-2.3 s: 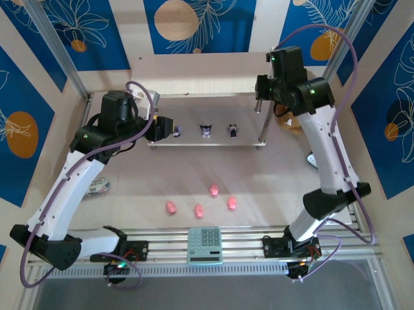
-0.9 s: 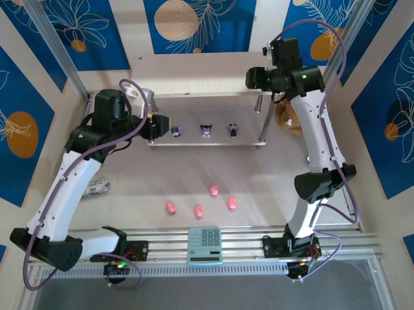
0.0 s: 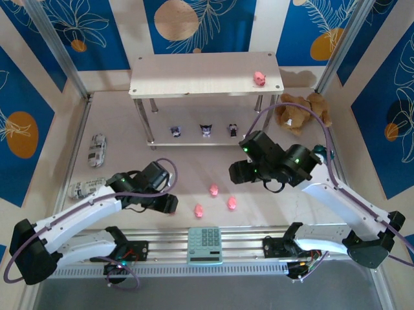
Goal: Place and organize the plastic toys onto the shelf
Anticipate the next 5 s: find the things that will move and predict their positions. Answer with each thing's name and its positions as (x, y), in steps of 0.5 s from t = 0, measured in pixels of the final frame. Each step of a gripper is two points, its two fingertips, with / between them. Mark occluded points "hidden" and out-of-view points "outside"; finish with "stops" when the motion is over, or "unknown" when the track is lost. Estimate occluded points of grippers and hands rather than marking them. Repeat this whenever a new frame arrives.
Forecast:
pink toy pig 2: (171, 207) hidden hidden hidden (179, 186) (193, 121) (204, 90) (192, 78) (168, 83) (162, 85) (161, 85)
robot's left gripper: (160, 202)/(173, 206) (163, 210)/(174, 212) (167, 210)/(174, 211) (170, 206)/(170, 207) (175, 190)/(175, 190) (187, 127)/(187, 127) (198, 96)/(199, 97) (187, 81)/(187, 81) (161, 75)/(163, 78) (152, 77)/(154, 80) (141, 76)/(146, 81)
robot's right gripper: (235, 172)/(252, 169) (231, 173)/(247, 169) (234, 171)/(250, 169) (236, 172)/(252, 170) (235, 171)/(251, 169) (234, 164)/(250, 162) (256, 147)/(273, 148) (254, 146)/(271, 148) (250, 145)/(266, 146) (249, 144)/(265, 145) (241, 154)/(257, 154)

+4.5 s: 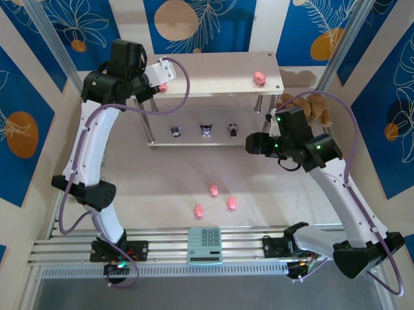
pink toy pig 3: (232, 203) (232, 203) (232, 203) (232, 203) (232, 203) hidden hidden (234, 74) stops
robot's left gripper: (152, 77)/(154, 80) (141, 77)/(146, 82) (139, 143)/(146, 145) (137, 145)/(145, 148) (136, 145)/(145, 148) (139, 143)/(148, 146) (144, 137)/(152, 140) stops
robot's right gripper: (249, 144)/(265, 145) (241, 154)/(257, 154) (229, 195)/(245, 192) (226, 205)/(239, 204) (232, 205)/(234, 204) (228, 150)/(231, 150) (235, 86)/(239, 86) (234, 79)/(237, 78) (233, 82)/(237, 81) (229, 81)/(238, 80) (226, 82)/(239, 80)

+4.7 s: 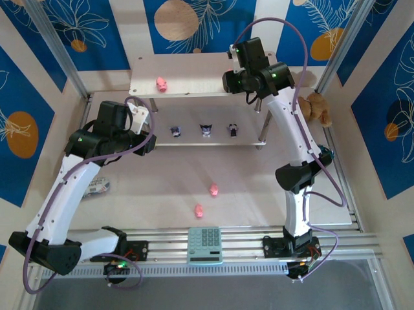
pink toy pig 4: (199, 211) (199, 211) (199, 211) (199, 211) hidden hidden hidden (193, 102) (197, 89) (203, 79) (206, 77)
robot's left gripper: (144, 136)/(153, 140) (144, 136)/(153, 140) (145, 140)/(154, 143) (174, 195)/(182, 201) (192, 206)/(200, 211) (195, 211)/(200, 214) (197, 209)/(198, 209) (197, 150)/(197, 150) (196, 85)/(196, 85) (201, 81)/(201, 81) (203, 80)/(204, 81)
robot's right gripper: (228, 82)/(238, 80) (224, 82)/(240, 79) (217, 77)/(236, 72) (230, 146)/(248, 139) (237, 171)/(254, 167) (242, 170)/(260, 168) (244, 171)/(262, 169) (244, 167)/(261, 165) (241, 159)/(258, 157) (241, 155)/(258, 153) (241, 153)/(257, 152)

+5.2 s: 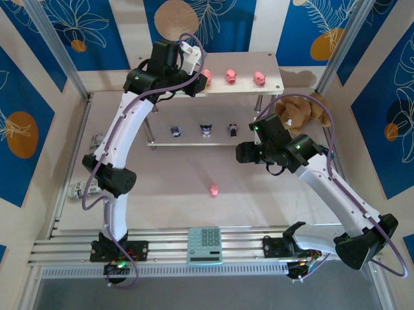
pink toy pig 5: (213, 190) (213, 190) (213, 190) (213, 190) (213, 190) (214, 190) (211, 174) (196, 108) (188, 81) stops
robot's left gripper: (202, 80)/(205, 81) (201, 79)/(207, 82) (197, 70)/(203, 73) (150, 117)/(160, 122) (135, 147)/(145, 149) (133, 147)/(142, 149) (132, 149)/(141, 150) (136, 138)/(144, 139) (135, 132)/(144, 134) stops
robot's right gripper: (241, 153)/(257, 152) (241, 153)/(257, 152) (240, 155)/(256, 153) (225, 181)/(240, 177) (211, 193)/(226, 188) (209, 193)/(219, 190) (215, 184)/(216, 183) (197, 103)/(200, 102) (186, 86)/(190, 85) (191, 81)/(195, 80) (188, 85)/(193, 83)

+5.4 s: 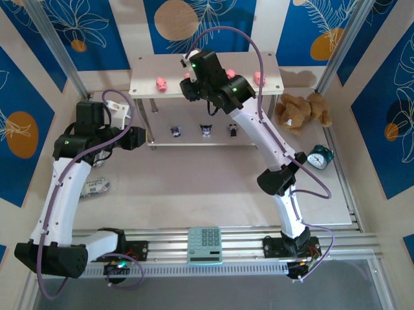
pink toy pig 2: (161, 85) (161, 85) (161, 85) (161, 85) (161, 85) (161, 85) (161, 84) (162, 83) (163, 80) (165, 78) (165, 77)
robot's left gripper: (136, 132)/(145, 134) (137, 132)/(145, 134) (137, 132)/(145, 134) (133, 115)/(141, 117) (151, 91)/(155, 92) (156, 89)/(159, 90) (159, 87)/(162, 87) (159, 86)/(162, 87) (160, 83)/(164, 84) (160, 80)/(165, 81) (157, 77)/(166, 79)
robot's right gripper: (186, 85)/(195, 81) (183, 86)/(195, 81) (179, 84)/(194, 77) (209, 50)/(225, 44) (223, 73)/(237, 69) (241, 73)/(255, 70) (245, 73)/(258, 70) (250, 74)/(264, 71) stops

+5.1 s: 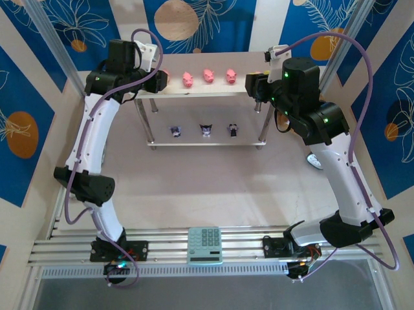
robot's left gripper: (157, 77)/(166, 79) (155, 71)/(160, 72) (162, 74)/(167, 75) (154, 75)/(160, 77) (150, 78)/(156, 80) (147, 79)/(153, 81) (145, 81)/(151, 83) (140, 95)/(149, 97) (125, 142)/(134, 142) (111, 146)/(135, 144) (119, 155)/(141, 154)
robot's right gripper: (251, 76)/(265, 74) (226, 80)/(233, 78) (193, 86)/(198, 84) (190, 89)/(194, 87) (187, 88)/(192, 86) (185, 86)/(190, 84) (185, 80)/(193, 76) (253, 64)/(270, 61) (281, 138)/(298, 139) (272, 157)/(296, 165) (271, 156)/(294, 165)

